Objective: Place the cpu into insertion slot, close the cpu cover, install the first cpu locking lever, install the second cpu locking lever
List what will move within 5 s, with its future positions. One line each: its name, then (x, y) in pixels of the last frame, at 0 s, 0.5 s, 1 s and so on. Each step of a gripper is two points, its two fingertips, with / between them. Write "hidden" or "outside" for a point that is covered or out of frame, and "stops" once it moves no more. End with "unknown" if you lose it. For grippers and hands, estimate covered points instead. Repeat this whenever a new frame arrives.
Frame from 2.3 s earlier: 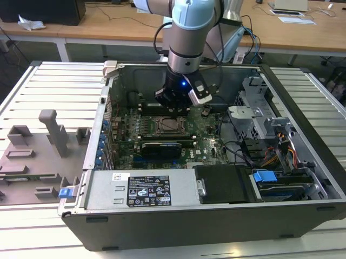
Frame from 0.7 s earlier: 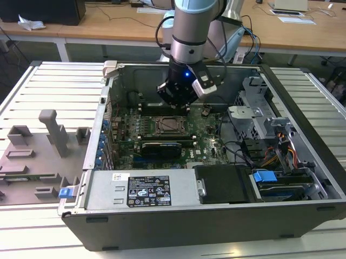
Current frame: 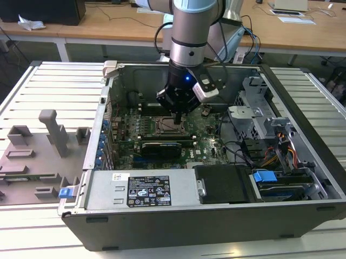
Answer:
gripper: (177, 123)/(177, 123) (177, 123)/(177, 123) (178, 118)/(177, 118) (178, 114)/(178, 114) (178, 114)/(178, 114) (178, 116)/(178, 116) (178, 121)/(177, 121) (175, 124)/(175, 124) (173, 126)/(173, 126) (168, 131)/(167, 131) (164, 133)/(163, 133)

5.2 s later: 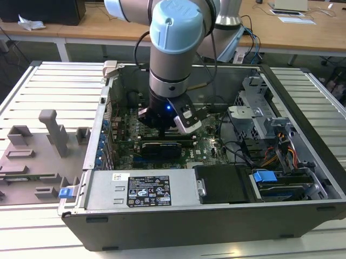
gripper: (162, 134)/(162, 134) (157, 134)/(157, 134) (154, 134)/(154, 134) (154, 134)/(154, 134) (154, 135)/(154, 135) (154, 133)/(154, 133) (164, 131)/(163, 131) (167, 128)/(167, 128) (169, 126)/(169, 127) (170, 124)/(170, 124) (170, 117)/(170, 117)

